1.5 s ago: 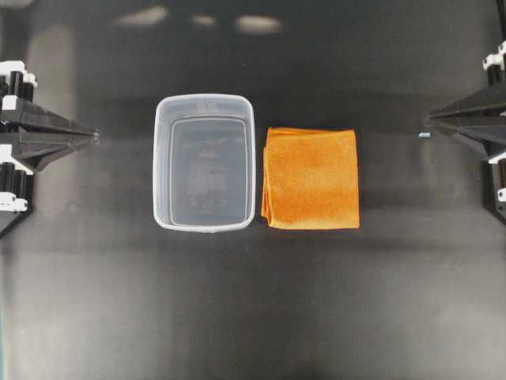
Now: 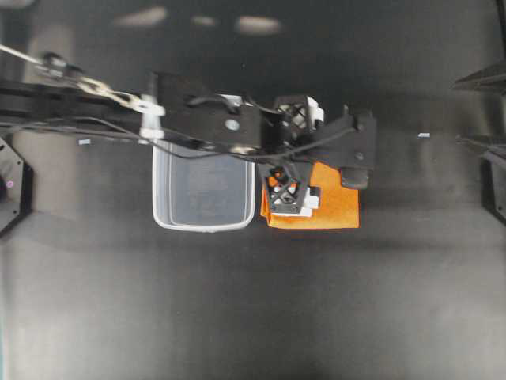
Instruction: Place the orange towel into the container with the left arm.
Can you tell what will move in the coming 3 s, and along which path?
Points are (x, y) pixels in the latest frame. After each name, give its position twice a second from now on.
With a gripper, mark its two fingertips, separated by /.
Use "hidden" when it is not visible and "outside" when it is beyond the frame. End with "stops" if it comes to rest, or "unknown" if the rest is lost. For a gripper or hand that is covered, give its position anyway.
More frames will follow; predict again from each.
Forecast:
orange towel: (311, 179) (311, 179) (313, 177) (271, 151) (205, 157) (206, 160) (210, 159)
robot's left gripper: (324, 142)/(321, 194) (315, 160)/(312, 206) (320, 173)/(319, 180) (274, 134)/(273, 144) (205, 147)/(204, 155) (207, 151)/(206, 159) (211, 132)/(208, 174)
robot's right gripper: (465, 147)/(457, 80) (467, 147)/(458, 80) (463, 142)/(457, 77) (462, 136)/(457, 71) (462, 135)/(457, 71) (464, 134)/(458, 71) (466, 133)/(460, 70)

